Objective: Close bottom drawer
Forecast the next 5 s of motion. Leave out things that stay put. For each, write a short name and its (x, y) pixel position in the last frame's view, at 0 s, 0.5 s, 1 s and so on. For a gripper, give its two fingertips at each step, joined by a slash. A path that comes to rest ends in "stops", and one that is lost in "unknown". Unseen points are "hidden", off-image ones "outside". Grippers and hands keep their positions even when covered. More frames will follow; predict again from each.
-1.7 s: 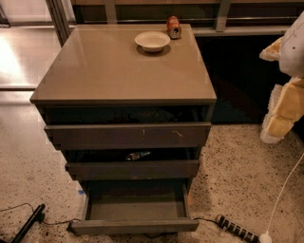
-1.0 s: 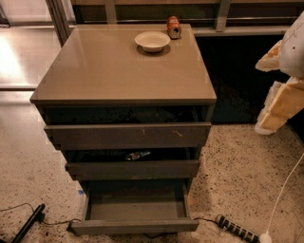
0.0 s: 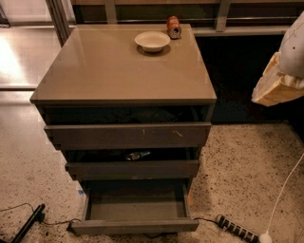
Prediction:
robot gripper with yellow fingers: (253, 97)/(254, 101) (247, 108)/(248, 112) (238, 127)/(239, 132) (230, 151)/(231, 156) (224, 172)/(225, 178) (222, 180)/(223, 185) (215, 201)/(216, 206) (211, 221)/(212, 226) (207, 223)/(208, 228) (203, 220)/(204, 224) (203, 223)/(204, 227)

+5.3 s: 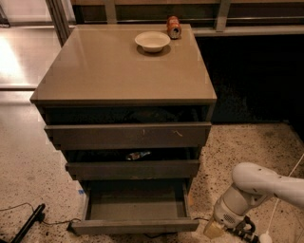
robot gripper with yellow fingers: (204, 230)/(205, 235) (203, 241)/(204, 241) outside outside (195, 241)/(196, 241) (193, 241)/(194, 241) (193, 241)/(194, 241) outside outside (178, 235)/(180, 239) (177, 234)/(178, 238)

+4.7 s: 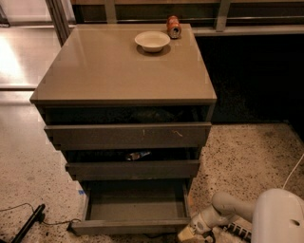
grey drawer: (136, 207) (136, 207) (136, 206) (136, 204) (136, 201) (136, 198) (136, 197) (137, 196) (137, 193) (136, 191) (137, 189)
robot gripper with yellow fingers: (178, 235)/(180, 239) (176, 233)/(178, 237) (173, 231)/(175, 235) (169, 228)/(171, 232) (164, 223)/(166, 227) (159, 218)/(160, 221) (157, 215)/(157, 219) (154, 212)/(155, 216) (150, 206)/(151, 210) (147, 201)/(148, 205) (143, 195)/(144, 199)

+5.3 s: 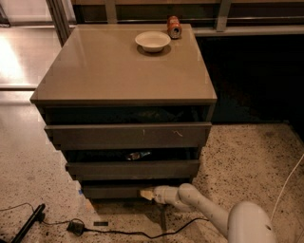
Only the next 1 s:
robot gripper with yellow fingers: (140, 191)/(141, 195) (143, 194)/(144, 198) (153, 203)/(154, 206)

